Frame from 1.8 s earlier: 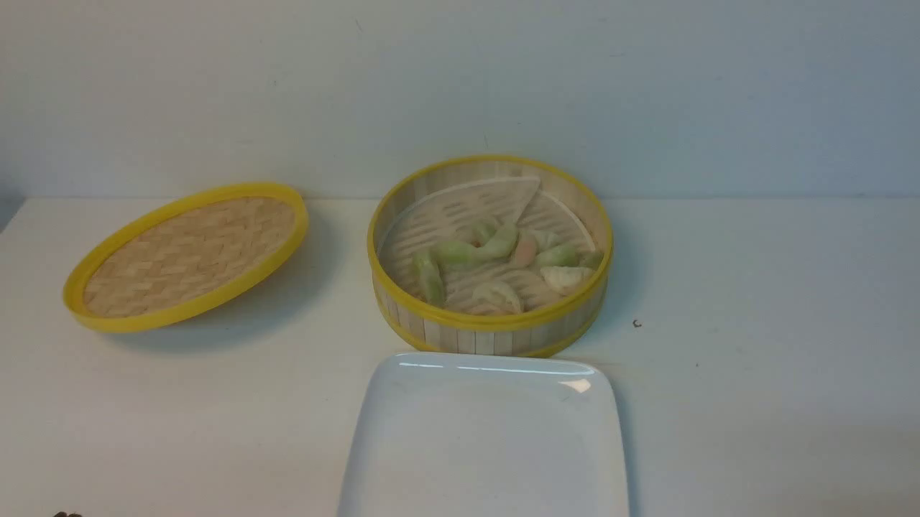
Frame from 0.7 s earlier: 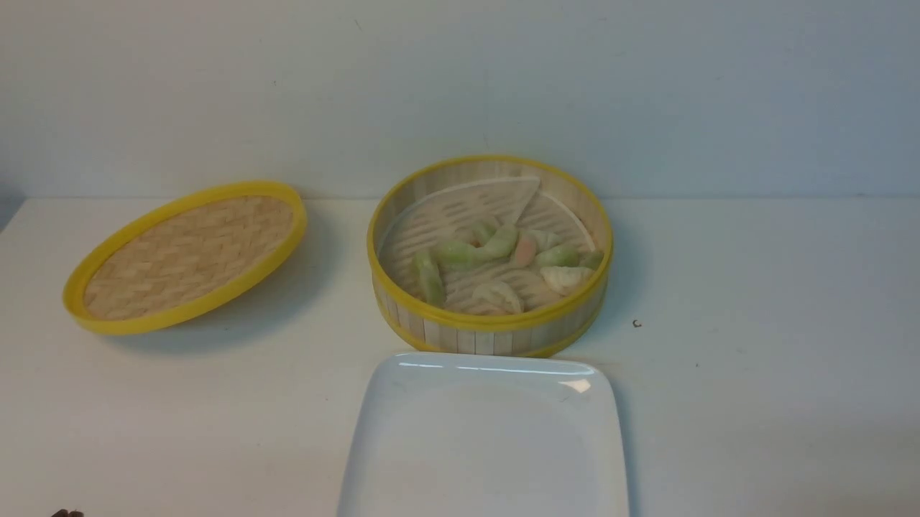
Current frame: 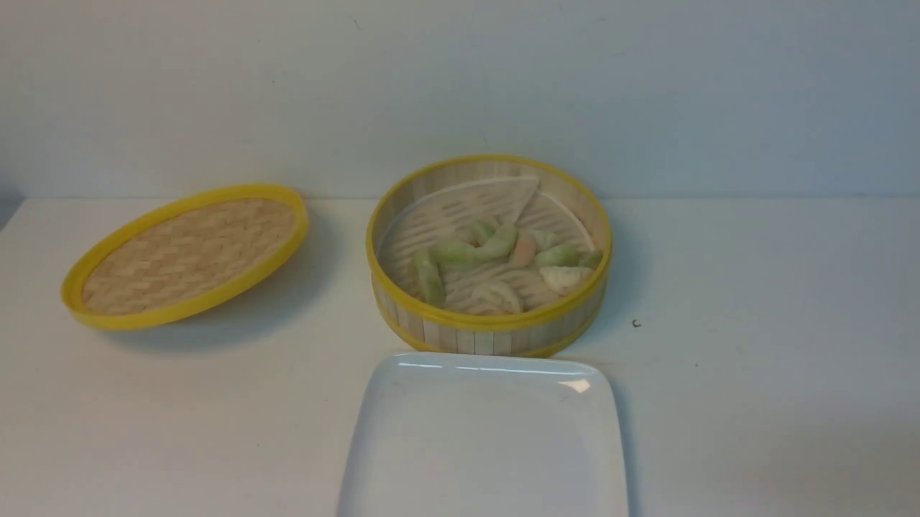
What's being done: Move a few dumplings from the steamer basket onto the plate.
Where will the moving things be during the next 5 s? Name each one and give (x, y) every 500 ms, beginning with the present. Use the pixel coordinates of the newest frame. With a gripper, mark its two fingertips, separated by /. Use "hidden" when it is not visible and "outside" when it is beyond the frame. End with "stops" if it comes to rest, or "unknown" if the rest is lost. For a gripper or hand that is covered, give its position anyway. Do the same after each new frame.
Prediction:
green dumpling: (428, 277) (428, 277) (428, 277) (428, 277) (428, 277) (426, 260) (442, 230) (450, 366) (442, 461) (443, 472) (443, 472)
robot's left gripper: outside (202, 301)/(202, 301) (235, 216)/(235, 216) (397, 210)/(399, 211) (404, 234)/(446, 252) (415, 269)/(447, 278) (425, 136)/(449, 141) (455, 386)/(479, 400) (419, 429)/(463, 463) (360, 283)/(362, 284) (149, 334)/(149, 334)
robot's right gripper: outside outside outside (893, 309)/(894, 309) (893, 310)/(893, 310) (891, 312)/(891, 312) (889, 326)/(889, 326) (885, 333)/(886, 333) (874, 317)/(874, 317) (724, 221)/(724, 221) (552, 226)/(576, 215)

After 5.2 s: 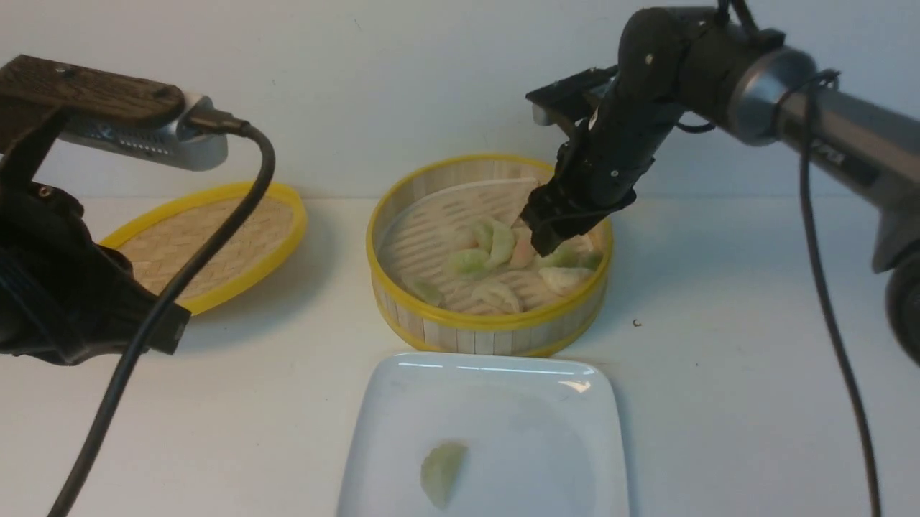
white dumpling: (565, 277) (567, 274) (569, 273) (569, 238) (591, 244) (529, 470) (490, 481) stops
robot's left gripper: (141, 332)/(141, 332) (138, 332)/(138, 332) (138, 332)/(138, 332) (138, 332)/(138, 332) (138, 332)/(138, 332) (140, 337)/(140, 337) (141, 338)/(141, 338) (141, 336)/(141, 336) (164, 283)/(164, 283) outside outside
robot's right gripper: (540, 247)/(573, 229) (540, 278)/(571, 255) (558, 264)/(561, 263) (562, 215)/(563, 215) (578, 219)/(579, 219) (520, 419)/(525, 416) (555, 326)/(571, 314) (867, 227)/(867, 227) outside stops

